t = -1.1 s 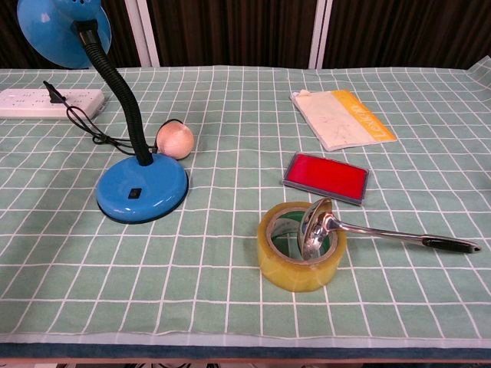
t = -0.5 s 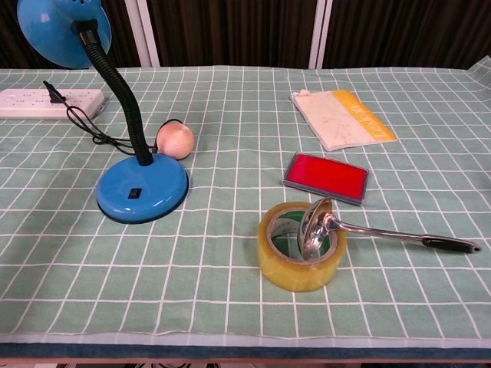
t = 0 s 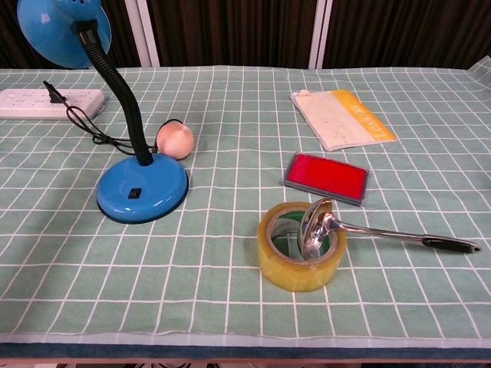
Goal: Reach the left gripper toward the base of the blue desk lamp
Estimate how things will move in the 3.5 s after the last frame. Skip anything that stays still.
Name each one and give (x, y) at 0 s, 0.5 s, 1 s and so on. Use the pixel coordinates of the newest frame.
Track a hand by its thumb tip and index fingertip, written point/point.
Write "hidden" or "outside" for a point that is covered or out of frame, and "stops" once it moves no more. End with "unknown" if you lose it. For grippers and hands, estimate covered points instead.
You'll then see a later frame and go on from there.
left robot hand: outside (11, 127)/(63, 100) (73, 182)/(117, 169) (90, 199)/(131, 188) (90, 201)/(130, 190) (90, 207)/(131, 197) (72, 192)/(105, 177) (5, 140)/(39, 84)

